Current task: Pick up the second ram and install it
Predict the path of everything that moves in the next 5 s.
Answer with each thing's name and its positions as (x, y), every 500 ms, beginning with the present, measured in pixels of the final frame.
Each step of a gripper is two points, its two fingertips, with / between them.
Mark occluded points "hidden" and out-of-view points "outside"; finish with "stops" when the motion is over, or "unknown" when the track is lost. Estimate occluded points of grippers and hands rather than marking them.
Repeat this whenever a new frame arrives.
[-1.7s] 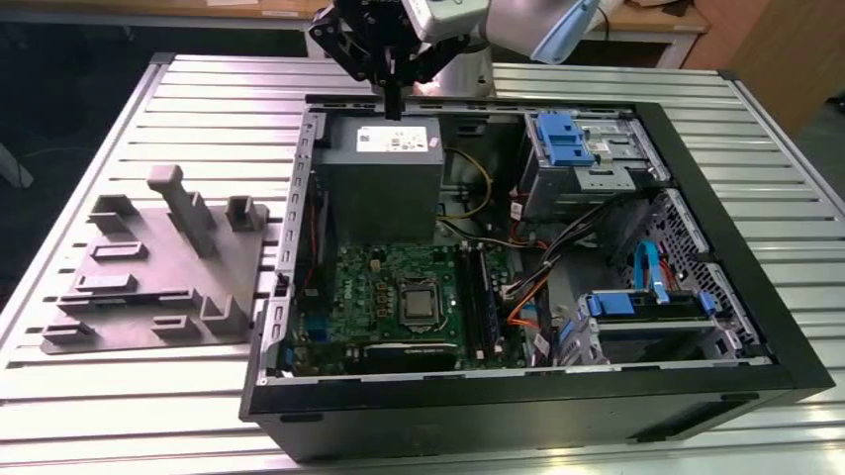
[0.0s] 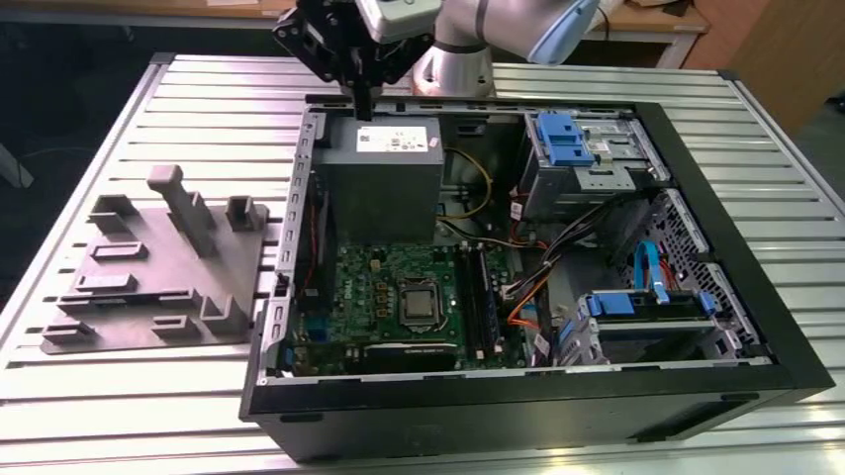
gripper: (368, 125)/(368, 125) (353, 126)/(352, 126) (332, 127)/(332, 127) (313, 128)/(312, 128) (293, 130)/(292, 130) (279, 134)/(279, 134) (267, 139)/(267, 139) (257, 144)/(257, 144) (251, 150)/(251, 150) (243, 157)/(242, 157) (232, 164)/(232, 164)

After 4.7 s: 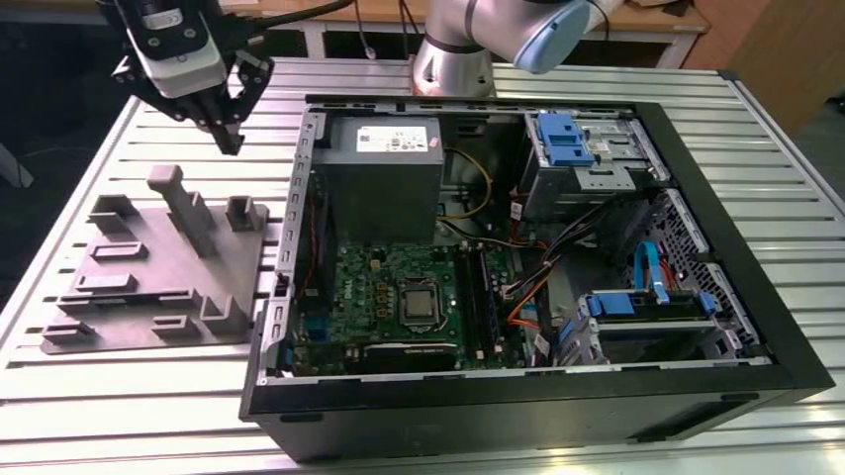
gripper: (239, 160)/(238, 160) (228, 167)/(228, 167) (215, 172)/(215, 172) (205, 179)/(204, 179) (196, 186)/(196, 186) (184, 193)/(184, 193) (171, 201)/(171, 201) (157, 208)/(157, 208) (141, 216)/(140, 216) (128, 224)/(128, 224) (124, 232)/(124, 232)

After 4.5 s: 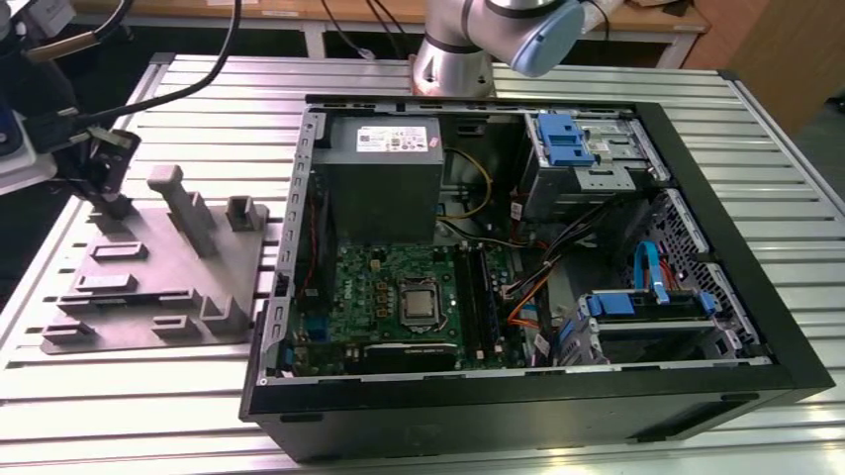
gripper: (128, 224)/(128, 224) (124, 232)/(124, 232) (125, 235)/(124, 235) (126, 237)/(126, 237) (128, 243)/(128, 243) stops

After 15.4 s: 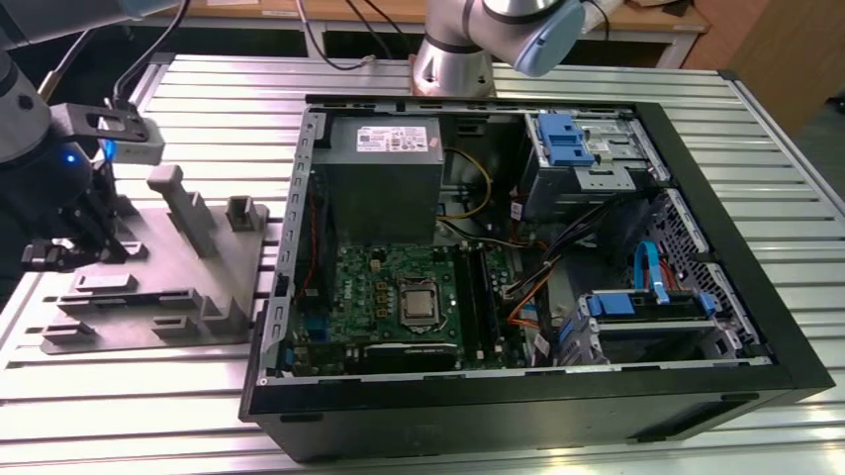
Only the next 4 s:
gripper: (124, 269)/(124, 269) (122, 274)/(122, 274) (120, 278)/(119, 279) (119, 284)/(119, 284) (119, 289)/(119, 289) (120, 293)/(120, 293) stops

